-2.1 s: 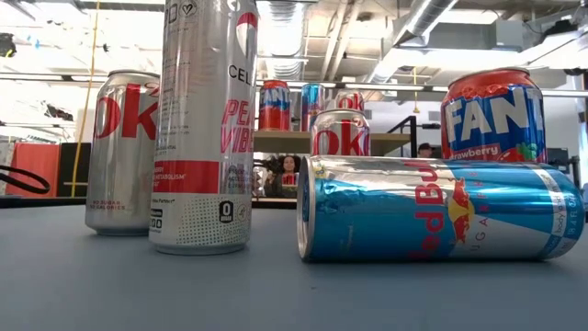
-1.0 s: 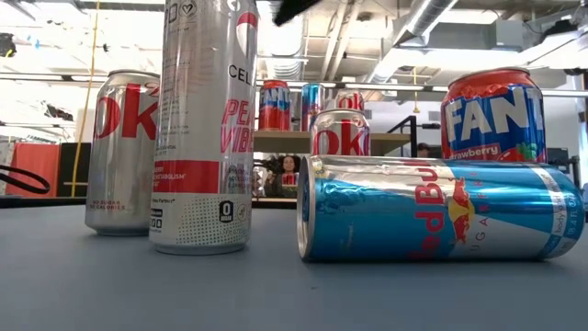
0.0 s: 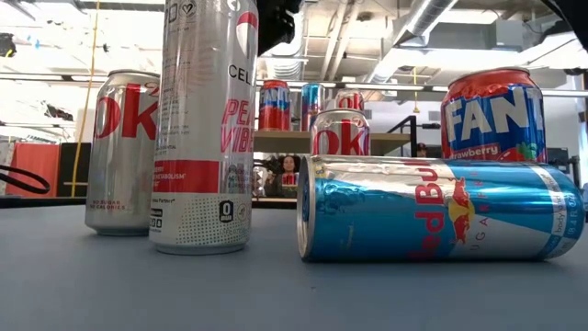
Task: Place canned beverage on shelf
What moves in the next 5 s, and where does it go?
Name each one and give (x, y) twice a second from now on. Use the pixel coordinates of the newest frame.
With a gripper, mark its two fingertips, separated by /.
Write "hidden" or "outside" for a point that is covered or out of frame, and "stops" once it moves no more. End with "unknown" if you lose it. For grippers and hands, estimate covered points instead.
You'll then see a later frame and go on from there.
blue and silver Red Bull can: hidden hidden hidden hidden hidden (254, 158) (271, 134) (300, 95) (317, 75) (317, 84) (316, 94)
robot's right gripper: (223, 47)/(235, 68) (219, 84)/(231, 99) (218, 90)/(233, 108) (219, 93)/(236, 111) (227, 102)/(240, 112) (240, 107)/(248, 113) (271, 57)/(274, 65) (301, 14)/(302, 20) (319, 49)/(320, 52) (320, 57)/(320, 59) (316, 75)/(315, 76)

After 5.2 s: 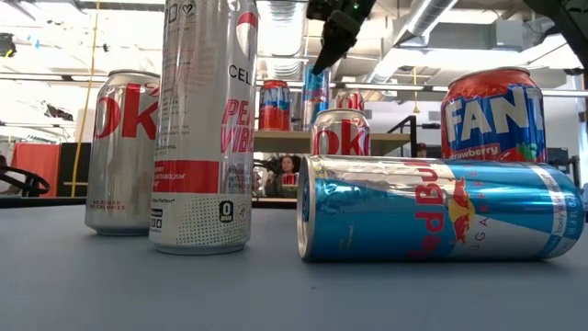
robot's right gripper: (316, 76)/(316, 78) (316, 78)/(315, 79) (313, 64)/(314, 66) (340, 42)/(340, 46) (355, 64)/(355, 64) (333, 94)/(333, 94) (323, 118)/(323, 118) (323, 118)/(323, 118) (329, 113)/(329, 113) (327, 114)/(327, 114) (325, 109)/(325, 109)

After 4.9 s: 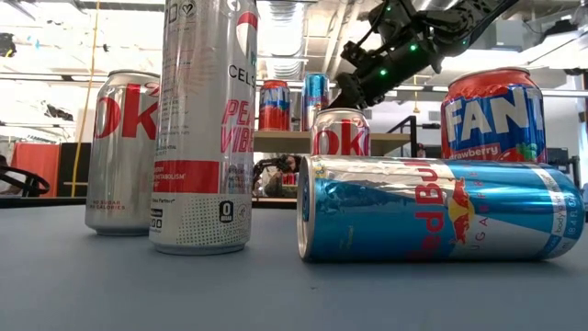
robot's left gripper: outside outside outside outside outside outside outside (267, 3)/(267, 3) (300, 50)/(300, 50) (297, 74)/(297, 74) (293, 75)/(293, 75)
robot's right gripper: (326, 112)/(326, 112) (323, 109)/(323, 109) (327, 110)/(327, 110) (323, 108)/(323, 108) (327, 123)/(327, 123) (329, 117)/(329, 117) (327, 90)/(327, 90) (374, 29)/(374, 29) (386, 19)/(386, 19) (386, 12)/(386, 12) (386, 12)/(386, 12)

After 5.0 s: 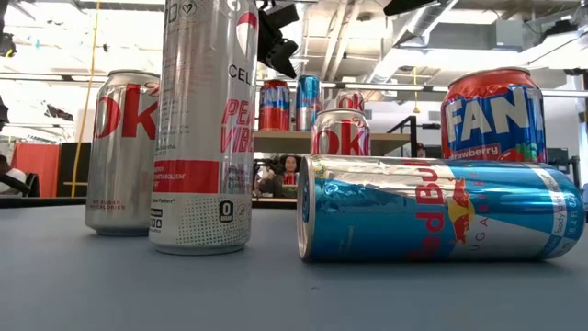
robot's left gripper: (293, 75)/(293, 75) (297, 80)/(297, 80) (296, 82)/(296, 82) (295, 83)/(295, 83) (301, 78)/(301, 78) (299, 77)/(299, 77) outside outside outside outside outside
robot's right gripper: (386, 12)/(386, 12) (386, 12)/(386, 12) (389, 17)/(389, 17) (389, 18)/(389, 18) (389, 19)/(389, 19) (389, 22)/(389, 22) (349, 74)/(349, 74) (401, 24)/(398, 28) (352, 30)/(344, 44) (338, 78)/(330, 90) (345, 108)/(341, 120)

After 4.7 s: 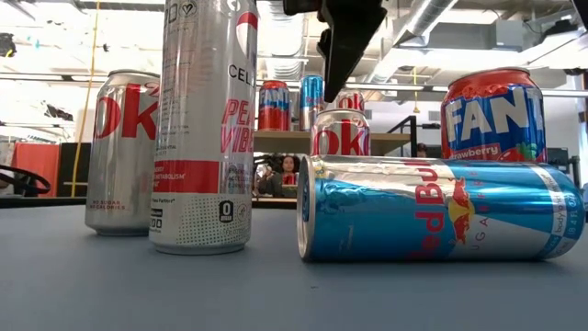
silver Diet Coke can: (340, 164) (339, 164) (339, 164) (343, 142) (355, 103) (361, 93) (359, 99) stops
robot's right gripper: (338, 86)/(332, 100) (342, 123)/(339, 131) (341, 135)/(336, 143) (346, 126)/(340, 133) (362, 63)/(362, 73) (360, 66)/(363, 72) (362, 84)/(363, 88) (361, 80)/(362, 85) (359, 83)/(360, 89) stops

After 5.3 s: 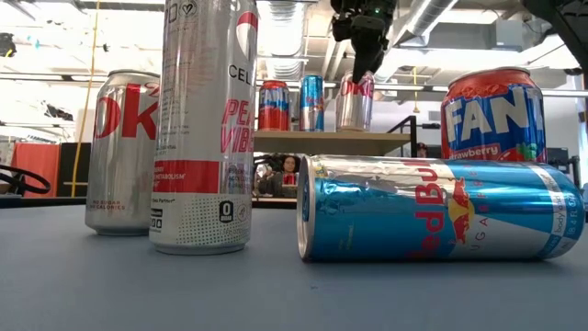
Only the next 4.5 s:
robot's right gripper: (356, 83)/(359, 90) (355, 90)/(359, 96) (364, 90)/(367, 94) (370, 57)/(375, 61) (399, 80)/(399, 80) (381, 117)/(381, 117) (373, 122)/(373, 122) (369, 119)/(369, 119) (395, 104)/(395, 104) (423, 27)/(416, 39)

